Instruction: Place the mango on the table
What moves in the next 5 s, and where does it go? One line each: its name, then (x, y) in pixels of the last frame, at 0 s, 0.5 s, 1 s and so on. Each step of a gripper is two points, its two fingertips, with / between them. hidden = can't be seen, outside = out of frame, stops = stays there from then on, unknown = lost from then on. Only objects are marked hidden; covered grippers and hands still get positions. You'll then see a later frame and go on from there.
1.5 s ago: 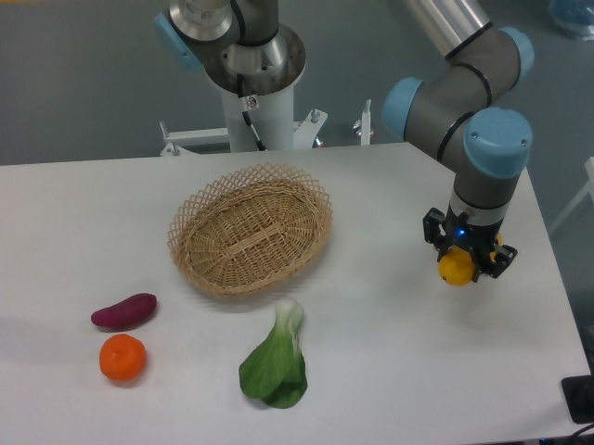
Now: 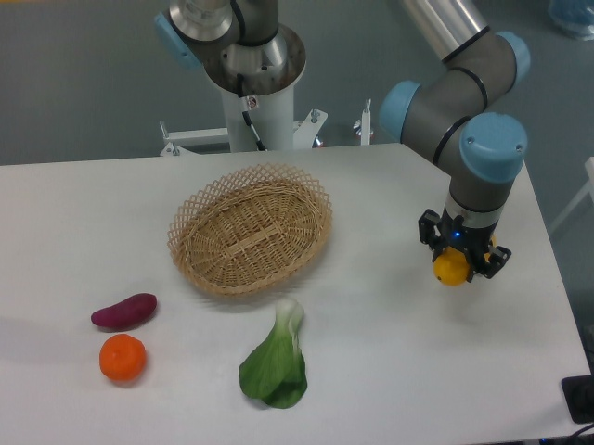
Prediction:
yellow mango: (465, 260) (450, 254) (432, 243) (412, 229) (399, 220) stops
gripper: (465, 274)/(443, 262) (455, 272)/(433, 260) (426, 254)/(407, 240) (406, 242)/(389, 227) (397, 236)/(372, 211) (414, 241)/(381, 210) (446, 249)/(408, 221) (472, 266)/(427, 240) (494, 278)/(445, 252) (500, 284)/(451, 257) (505, 279)/(456, 250)

